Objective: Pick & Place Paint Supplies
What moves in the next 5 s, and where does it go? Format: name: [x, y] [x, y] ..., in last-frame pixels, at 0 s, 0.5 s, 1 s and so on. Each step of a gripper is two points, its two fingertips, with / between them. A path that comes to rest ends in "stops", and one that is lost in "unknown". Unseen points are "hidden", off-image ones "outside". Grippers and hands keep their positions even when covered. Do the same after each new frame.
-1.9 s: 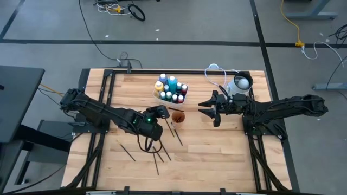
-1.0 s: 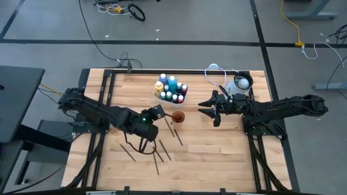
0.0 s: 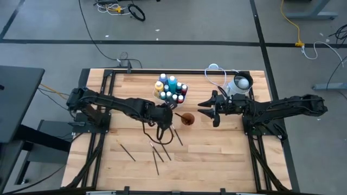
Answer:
thin dark paintbrush: [126, 151] [126, 151] [126, 151] [126, 151] [126, 151] [126, 151] [126, 151] [126, 151] [126, 151] hidden [166, 137]
robot's left gripper: [170, 109]/[169, 110] [181, 109]/[179, 112] [169, 111]/[169, 115] [138, 128]/[138, 131] [133, 132]/[132, 138] [119, 135]/[118, 141] [116, 134]/[115, 140] [118, 138]/[116, 144] [117, 142]/[117, 143] [136, 136]/[136, 136] [159, 119]/[159, 119]

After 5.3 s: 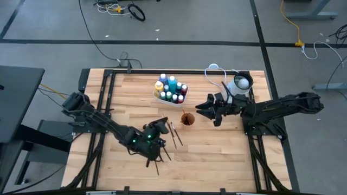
thin dark paintbrush: [172, 135] [176, 132] [177, 129] [175, 126] [172, 126] [168, 127] [160, 129] [160, 129] stops
robot's left gripper: [167, 117]/[167, 117] [175, 114]/[175, 114] [174, 115]/[174, 115] [174, 118]/[174, 118] [174, 115]/[174, 115] [175, 119]/[175, 120] [157, 124]/[158, 126] [144, 132]/[147, 136] [145, 136]/[146, 139] stops
robot's right gripper: [197, 111]/[196, 107] [182, 129]/[180, 125] [179, 130]/[177, 126] [180, 127]/[177, 123] [178, 124]/[177, 120] [185, 132]/[181, 127] [184, 132]/[181, 127] [184, 131]/[181, 127] [183, 130]/[181, 126] [183, 130]/[181, 126] [181, 126]/[179, 121]

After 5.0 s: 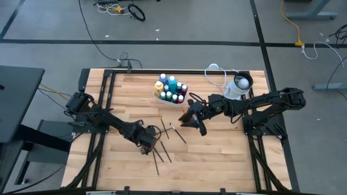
thin dark paintbrush: [160, 132] [153, 135] [152, 135] [152, 135] [152, 135] [152, 135] hidden hidden hidden hidden [152, 135]
orange-tipped paintbrush: [164, 149] [164, 148] [164, 148] [165, 146] [167, 142] [170, 143] [177, 140] [184, 138] [188, 138] [189, 131] [190, 120]
robot's left gripper: [146, 138]/[146, 138] [146, 131]/[146, 131] [154, 138]/[153, 143] [154, 137]/[153, 142] [155, 139]/[154, 141] [157, 139]/[157, 140] [166, 130]/[166, 130] [177, 129]/[177, 129] [182, 127]/[182, 127] [183, 130]/[182, 130] [174, 126]/[174, 128]
robot's right gripper: [181, 126]/[179, 121] [180, 132]/[178, 126] [181, 137]/[179, 127] [181, 137]/[179, 128] [181, 136]/[179, 128] [181, 137]/[179, 128] [182, 136]/[180, 129] [183, 138]/[181, 132] [183, 137]/[182, 133] [183, 135]/[183, 135] [189, 111]/[189, 111]

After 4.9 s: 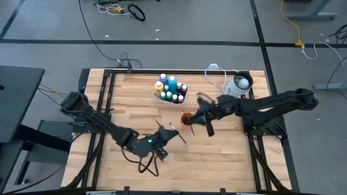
thin tan-tipped paintbrush: [162, 127] [162, 127] [162, 127] [162, 127] [162, 127] [162, 127] [162, 127] [165, 126] [173, 122] [182, 118] [185, 117]
white-tipped paintbrush: [178, 133] [178, 133] [178, 133] [178, 133] [178, 133] [178, 133] [178, 133] [178, 134] [179, 136] [179, 137] [178, 141]
orange-tipped paintbrush: [190, 122] [190, 112] [187, 115] stops
robot's left gripper: [179, 131]/[178, 132] [160, 123]/[159, 126] [166, 127]/[165, 130] [161, 125]/[161, 127] [157, 122]/[157, 125] stops
robot's right gripper: [187, 123]/[187, 122] [188, 107]/[188, 107] [184, 112]/[184, 110] [187, 121]/[187, 116] [186, 143]/[184, 136] [186, 146]/[186, 141] [187, 147]/[187, 140] [185, 146]/[186, 139] [184, 144]/[185, 138] [184, 142]/[184, 138] [184, 141]/[184, 141]

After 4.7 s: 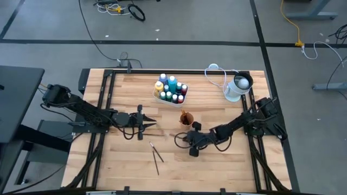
thin dark paintbrush: [152, 135] [146, 141] [139, 147] [135, 150] stops
white-tipped paintbrush: [179, 138] [176, 143] [173, 148] [172, 150] [172, 150] hidden hidden hidden hidden hidden hidden
paintbrush with silver ferrule: [156, 152] [154, 157] [153, 162] [151, 167] [149, 173] stops
thin dark paintbrush: [156, 162] [155, 166] [155, 171] [155, 175] [156, 178] stops
robot's right gripper: [184, 141]/[184, 139] [184, 141]/[184, 141] [181, 144]/[181, 144] [181, 154]/[181, 151] [178, 158]/[176, 154] [167, 167]/[163, 161] [165, 161]/[161, 155] [165, 163]/[161, 157] [164, 161]/[164, 161] [167, 150]/[167, 150] [173, 122]/[173, 122]

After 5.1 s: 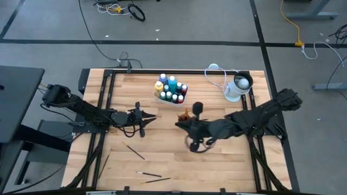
robot's left gripper: [156, 116]/[156, 118] [156, 116]/[157, 119] [156, 116]/[157, 119] [156, 117]/[157, 119] [157, 123]/[157, 125] [159, 135]/[158, 138] [162, 136]/[161, 139] [134, 128]/[133, 134] [122, 137]/[121, 142] [123, 140]/[122, 145] [123, 141]/[122, 145]
robot's right gripper: [175, 123]/[175, 123] [184, 117]/[184, 117] [172, 116]/[172, 116] [172, 116]/[173, 115] [171, 124]/[172, 119] [170, 138]/[170, 131] [166, 140]/[165, 134] [165, 136]/[165, 130] stops

